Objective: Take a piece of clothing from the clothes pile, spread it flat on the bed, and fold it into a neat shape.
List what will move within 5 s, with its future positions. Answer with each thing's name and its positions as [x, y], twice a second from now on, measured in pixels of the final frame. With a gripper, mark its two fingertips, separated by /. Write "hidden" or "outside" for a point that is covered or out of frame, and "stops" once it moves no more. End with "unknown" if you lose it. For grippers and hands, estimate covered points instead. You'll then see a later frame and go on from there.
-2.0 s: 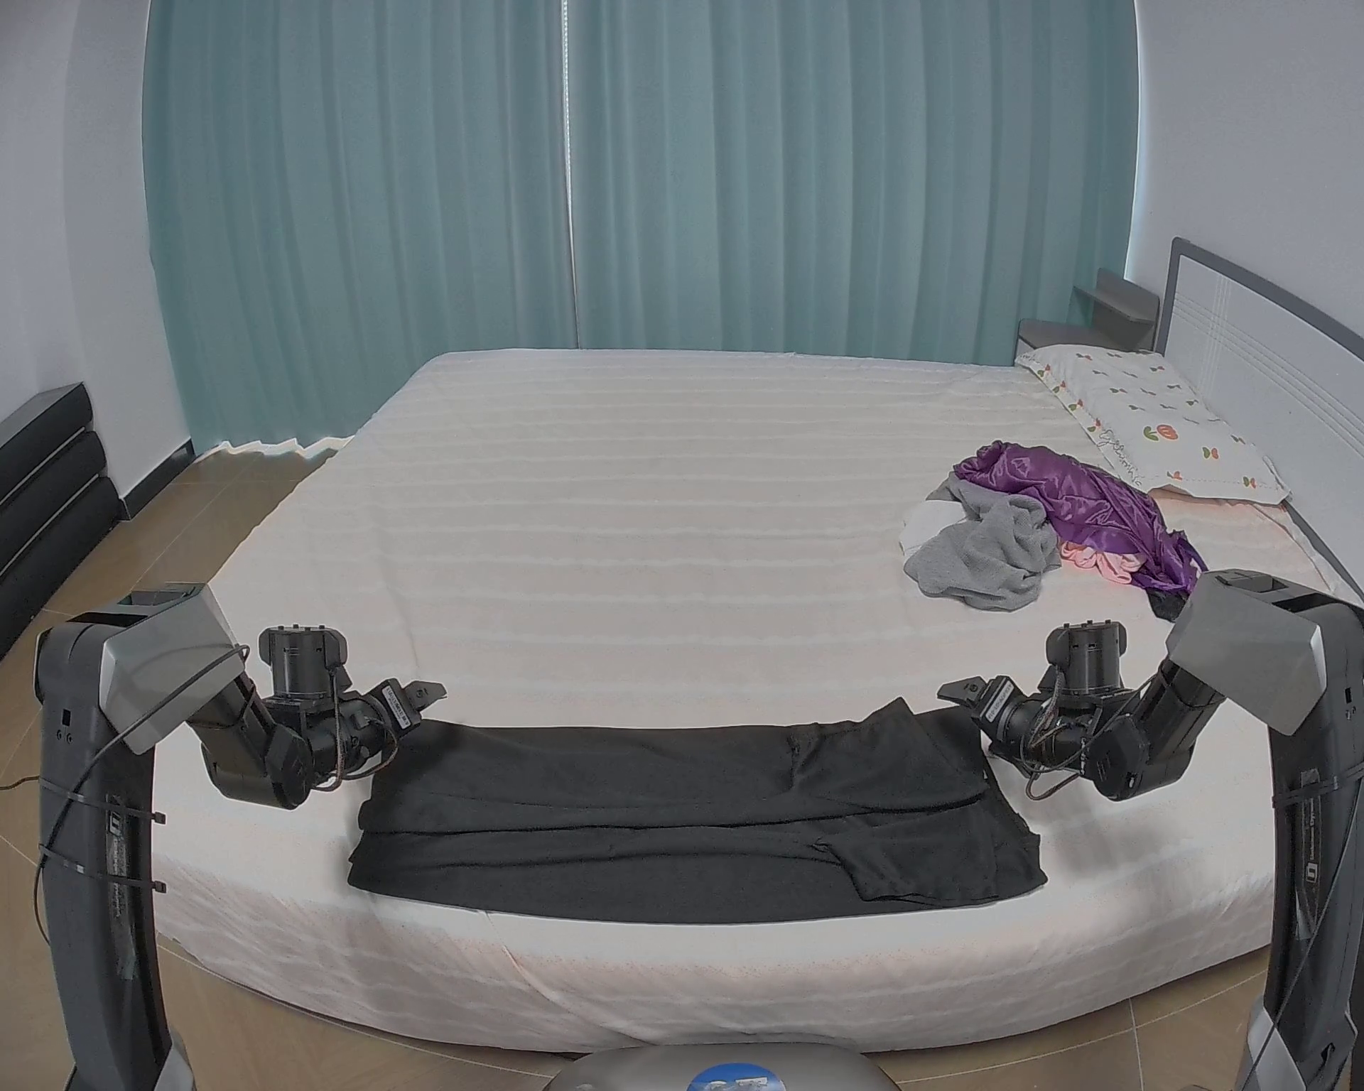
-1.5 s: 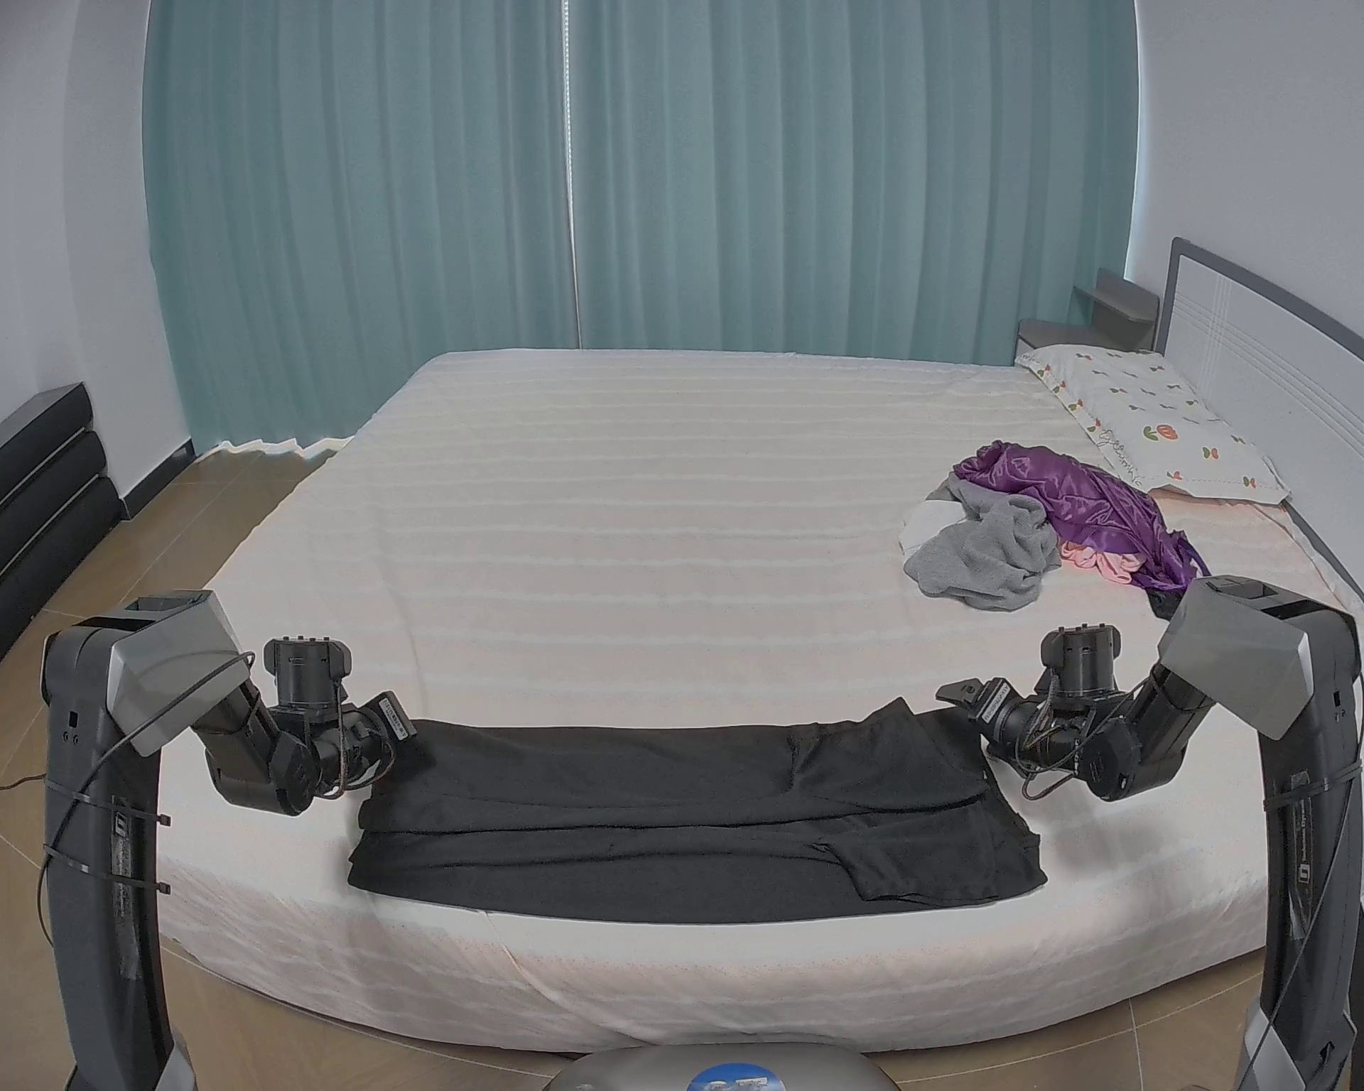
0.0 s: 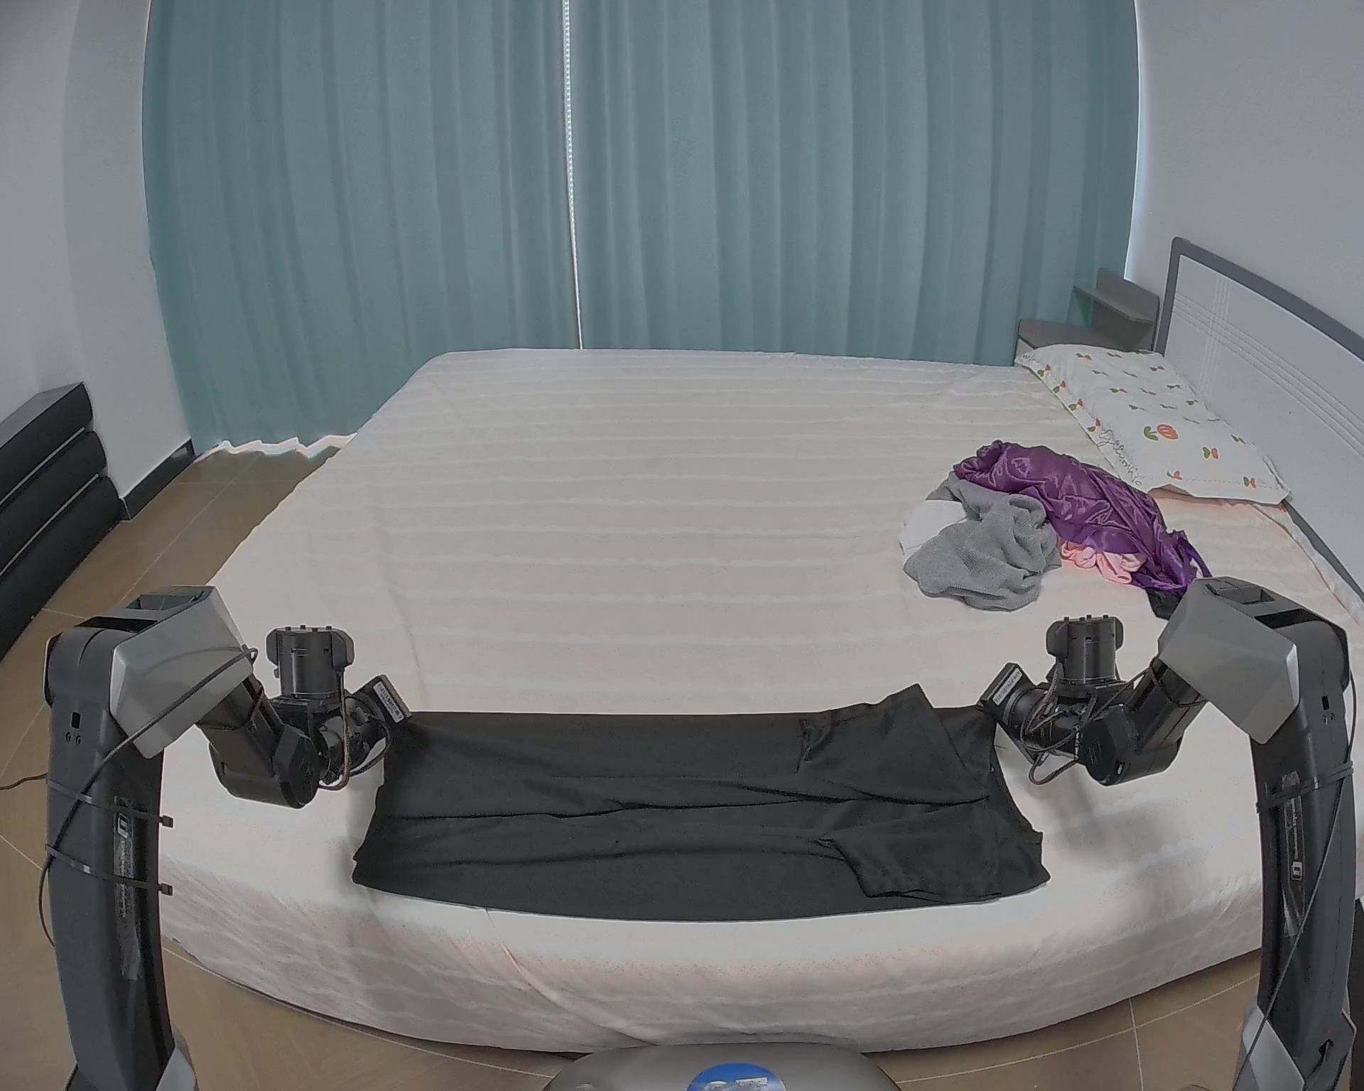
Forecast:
robot's left gripper: [382, 708]/[386, 706] [360, 725]/[419, 677] [360, 784]/[418, 729] [373, 801]/[433, 752] [391, 759]/[394, 756] [389, 750]/[393, 747] [388, 748]/[392, 745] [380, 666]/[383, 663] [359, 697]/[362, 694] [364, 764]/[367, 762] [340, 772]/[404, 725]
robot's right gripper: [986, 704]/[989, 708] [967, 673]/[1010, 730] [987, 705]/[1027, 770] [979, 732]/[1022, 799] [958, 734]/[1005, 800] [934, 744]/[990, 800] [965, 768]/[968, 771] [981, 649]/[984, 653] [994, 716]/[996, 720] [982, 777]/[985, 780] [977, 718]/[1025, 775]

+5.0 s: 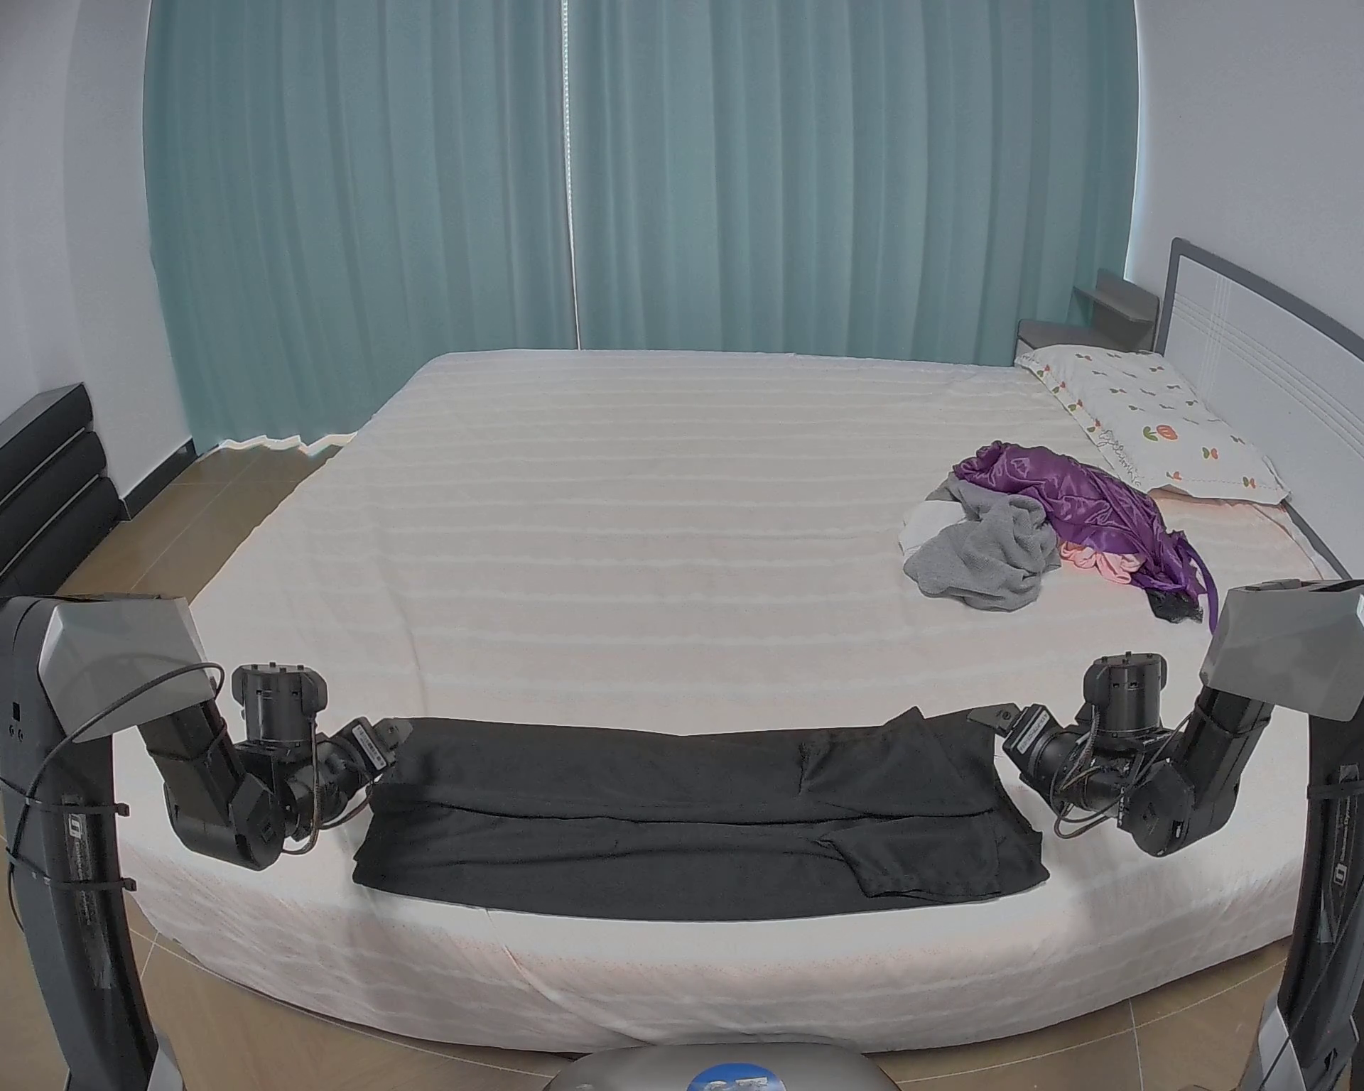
robot's left gripper: [340, 772]/[404, 725] [356, 738]/[413, 685] [364, 742]/[421, 691] [390, 717]/[395, 713] [368, 728]/[405, 692] [351, 779]/[405, 721] [362, 816]/[430, 780] [371, 803]/[437, 773] [390, 792]/[394, 791] [385, 785]/[390, 782] [356, 791]/[416, 743]
robot's right gripper: [977, 718]/[1025, 775] [990, 695]/[1028, 760] [987, 700]/[1025, 764] [986, 700]/[1025, 765] [986, 702]/[1025, 766] [987, 702]/[1025, 766] [986, 702]/[1025, 767] [986, 703]/[1024, 767] [986, 703]/[1024, 767] [986, 703]/[1025, 767] [950, 744]/[1002, 793]

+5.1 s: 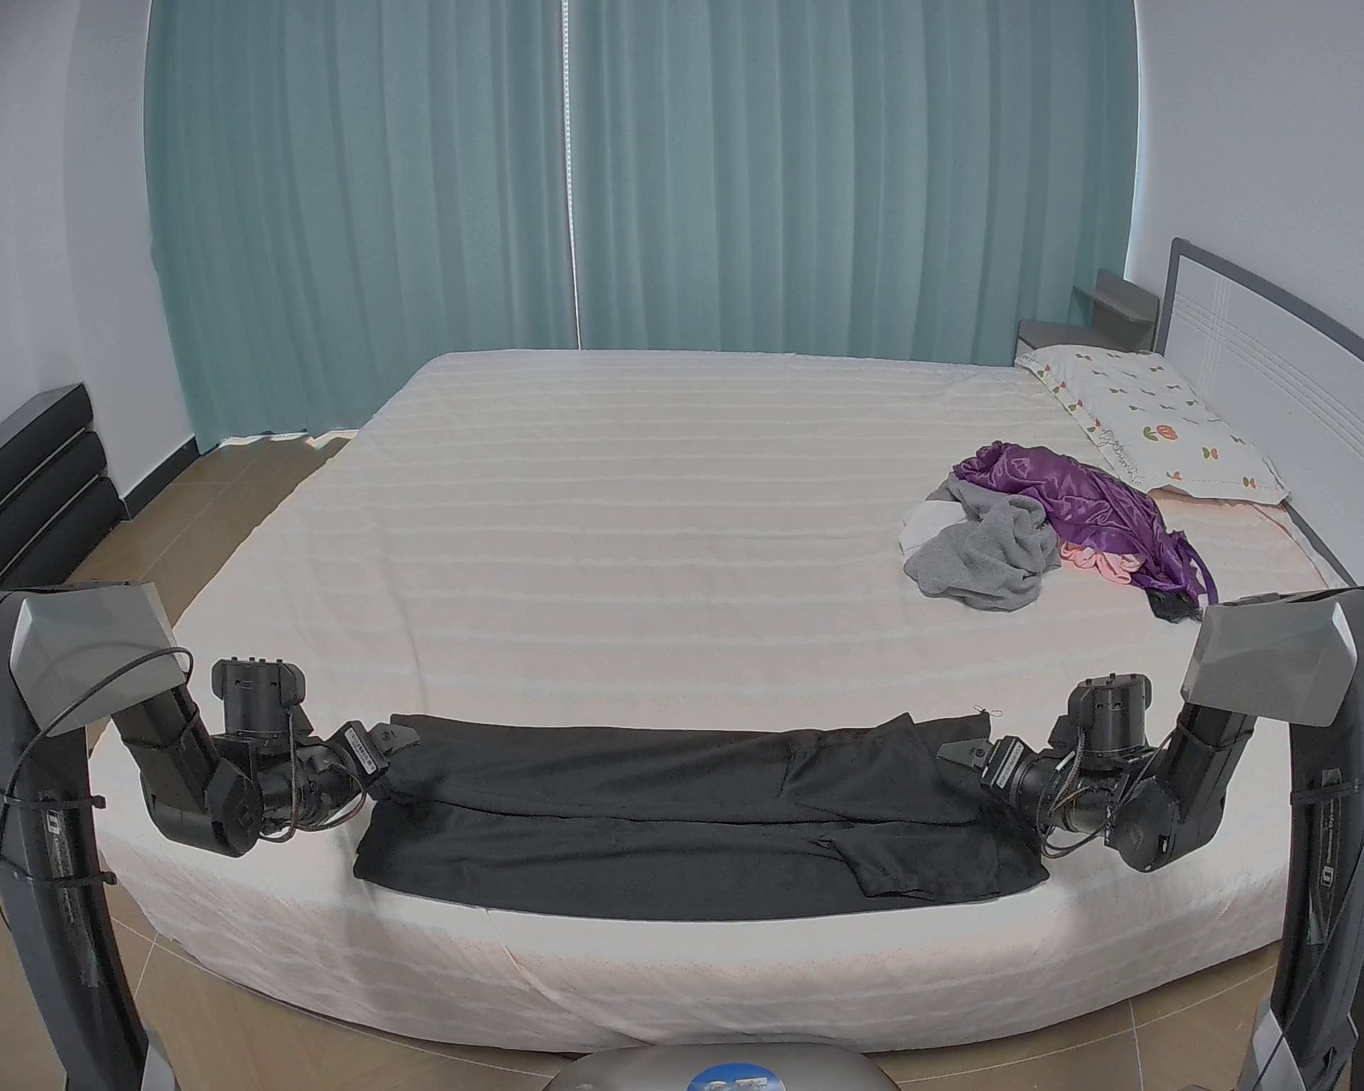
robot's left gripper: [353, 785]/[412, 736] [351, 779]/[409, 730] [352, 774]/[411, 724] [359, 752]/[418, 703] stops
robot's right gripper: [946, 753]/[1000, 797] [964, 789]/[987, 802] [982, 786]/[998, 795] [968, 748]/[1019, 792] [958, 728]/[1007, 779] [933, 733]/[987, 778] [953, 733]/[1009, 772] [943, 735]/[1001, 774] [936, 732]/[995, 769] [904, 725]/[965, 758] [933, 759]/[937, 760]

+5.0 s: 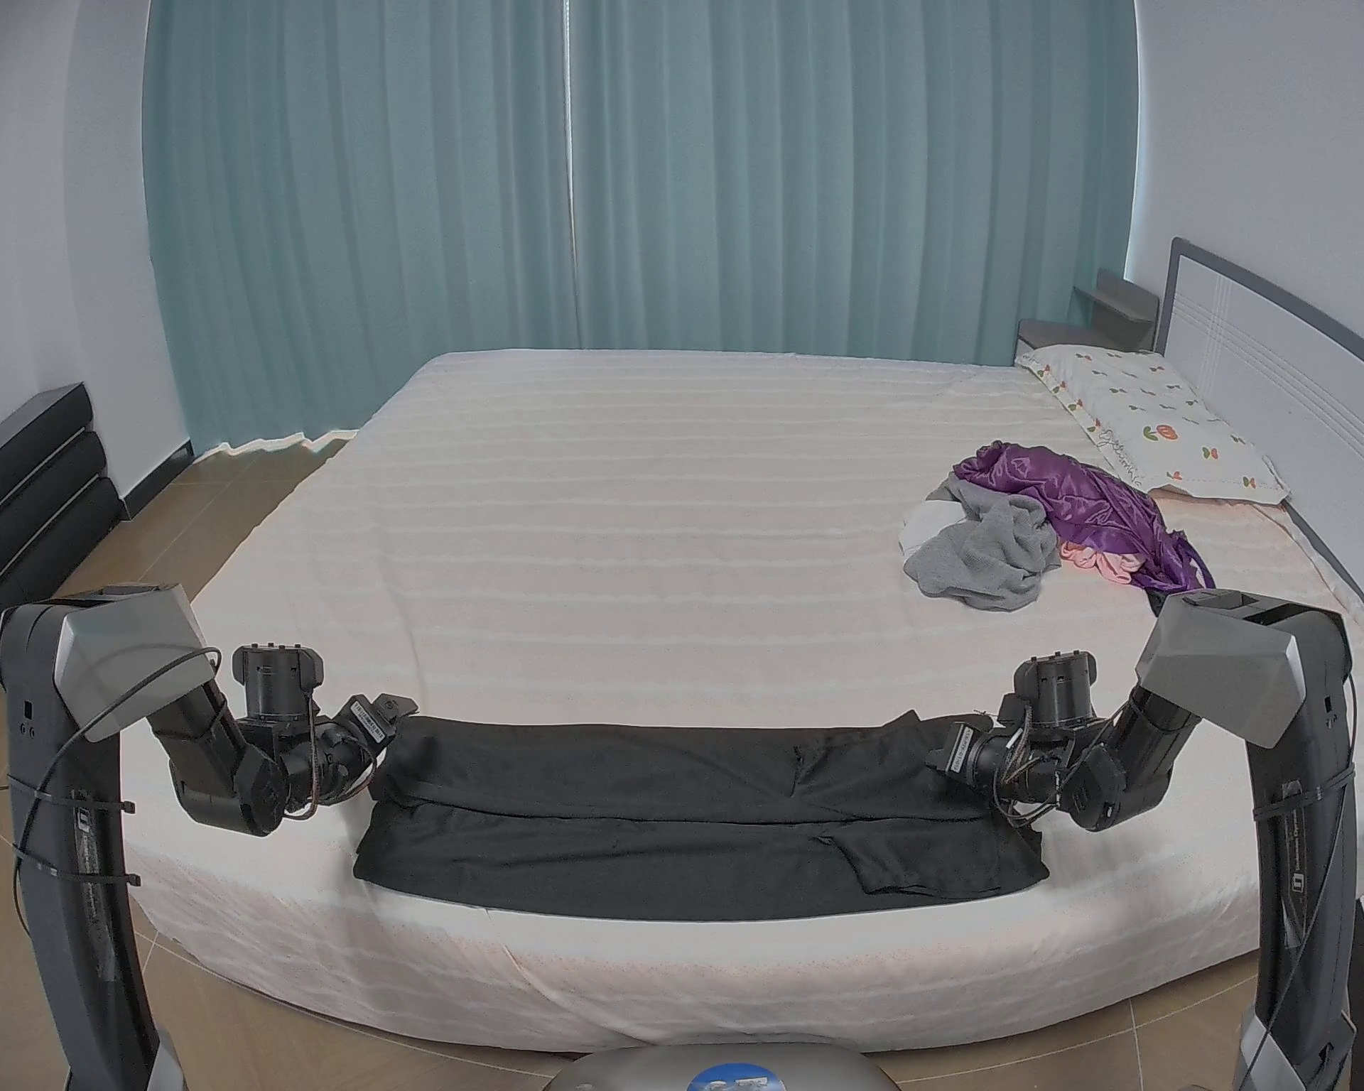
robot's left gripper: [360, 763]/[411, 705] [360, 762]/[411, 705] [369, 747]/[426, 697] [396, 718]/[408, 707] [391, 697]/[394, 694] [366, 730]/[419, 676] [371, 784]/[435, 745] [382, 784]/[452, 758] [410, 788]/[427, 781] [412, 768]/[417, 765] [412, 767]/[417, 764]
robot's right gripper: [933, 759]/[937, 760] [951, 755]/[954, 757] [936, 751]/[975, 774] [952, 715]/[1002, 763] [959, 709]/[1006, 761] [965, 708]/[1009, 764] [990, 721]/[1028, 782] stops

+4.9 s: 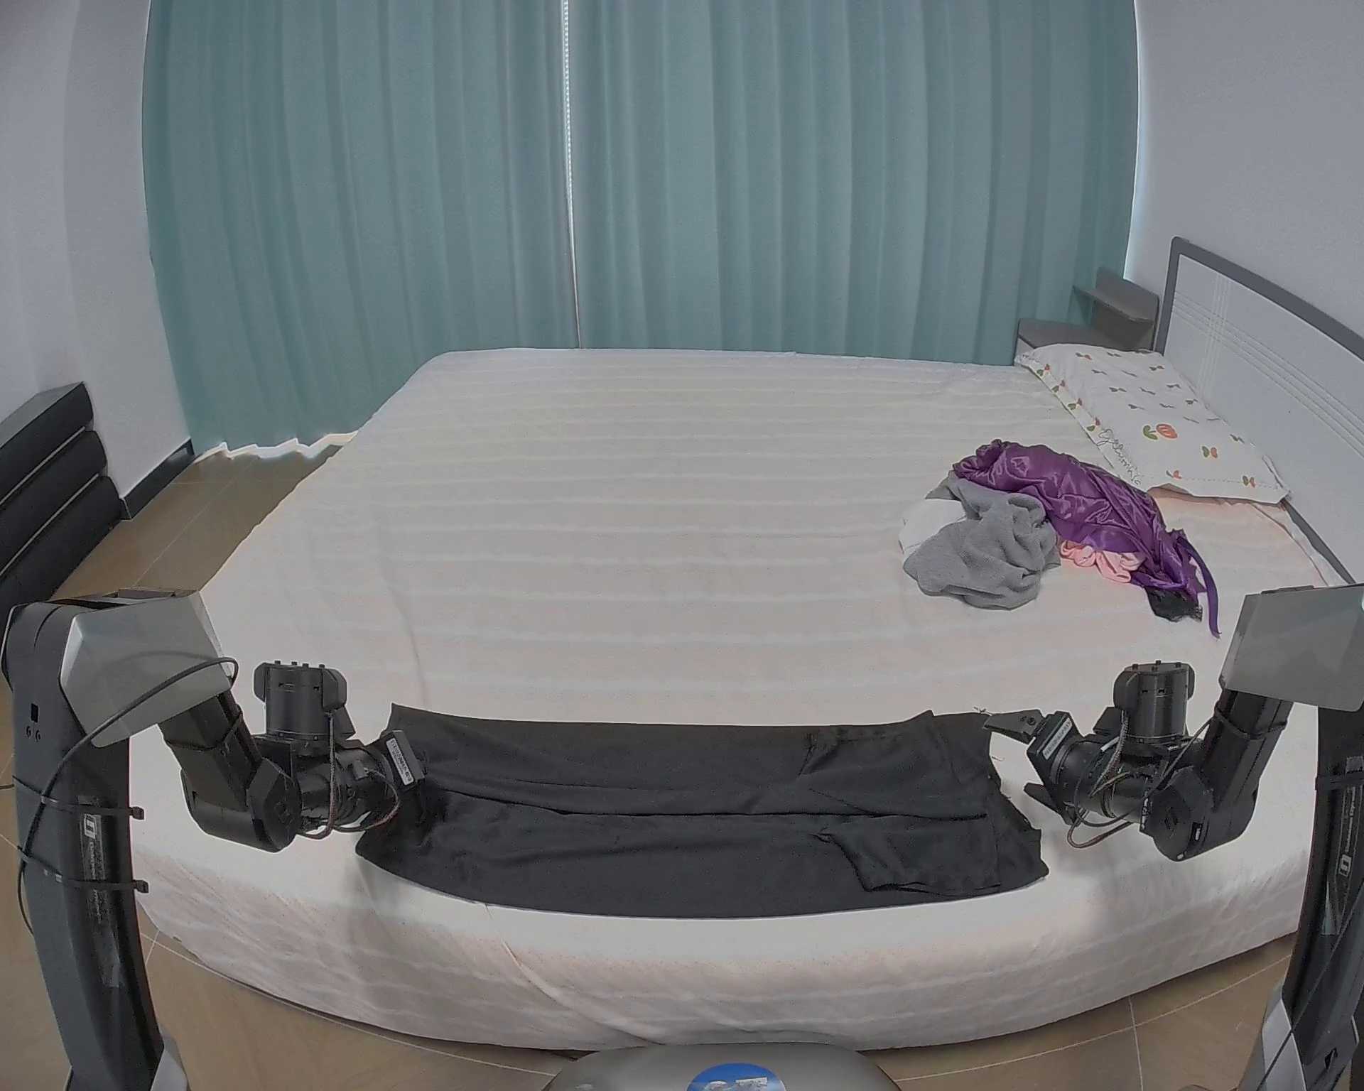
black garment: [697, 814] [701, 784] [666, 786] [631, 787] [591, 789] [535, 792] [491, 798] [486, 803] [497, 804] [563, 805] [660, 805]
robot's left gripper: [412, 768]/[417, 765] [416, 757]/[422, 754] [420, 735]/[425, 731] [434, 716]/[439, 712] [475, 695]/[482, 691] [530, 682]/[537, 678] [562, 723]/[600, 707] [509, 740]/[593, 695] [464, 757]/[529, 690] [443, 782]/[498, 709] [441, 791]/[495, 718]

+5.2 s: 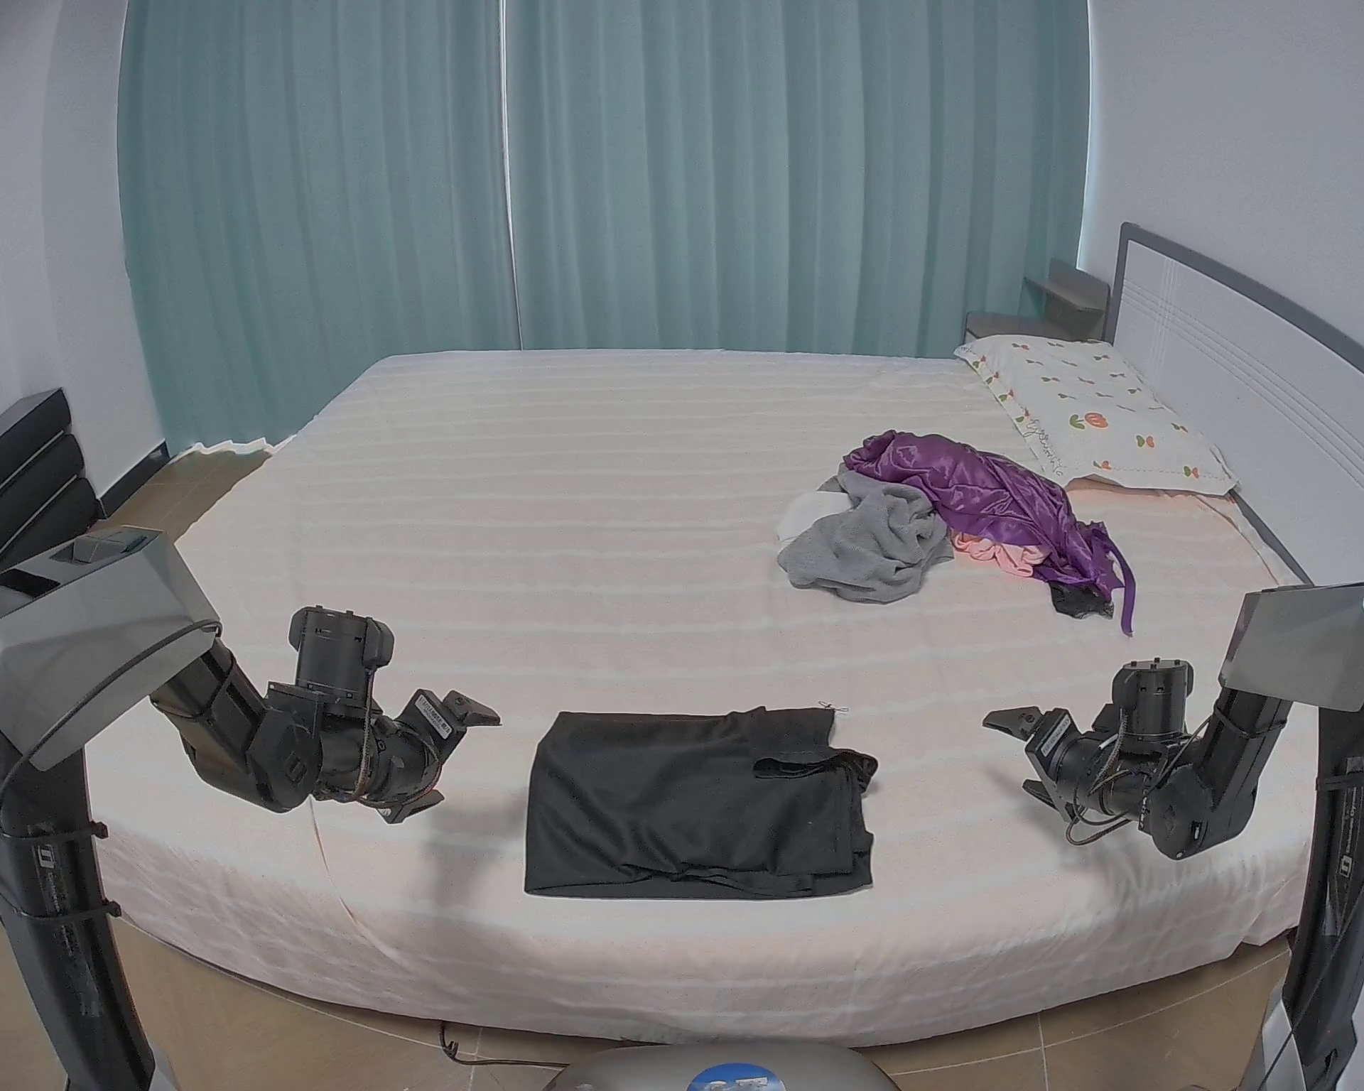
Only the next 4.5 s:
black garment: [699, 805] [776, 808] stops
robot's left gripper: [441, 791]/[495, 718] [440, 790]/[494, 718] [436, 788]/[490, 715] [437, 790]/[492, 717] [438, 790]/[492, 718] [438, 792]/[493, 720] [461, 770]/[519, 700] [512, 745]/[577, 682] [547, 745]/[619, 694] [593, 747]/[668, 700]
robot's right gripper: [988, 722]/[1026, 784] [890, 729]/[941, 785] [788, 752]/[856, 801] [831, 686]/[894, 734] [891, 666]/[947, 715] [920, 700]/[927, 705] [941, 695]/[944, 699] [887, 677]/[941, 722] [920, 696]/[923, 699] [927, 697]/[930, 699]

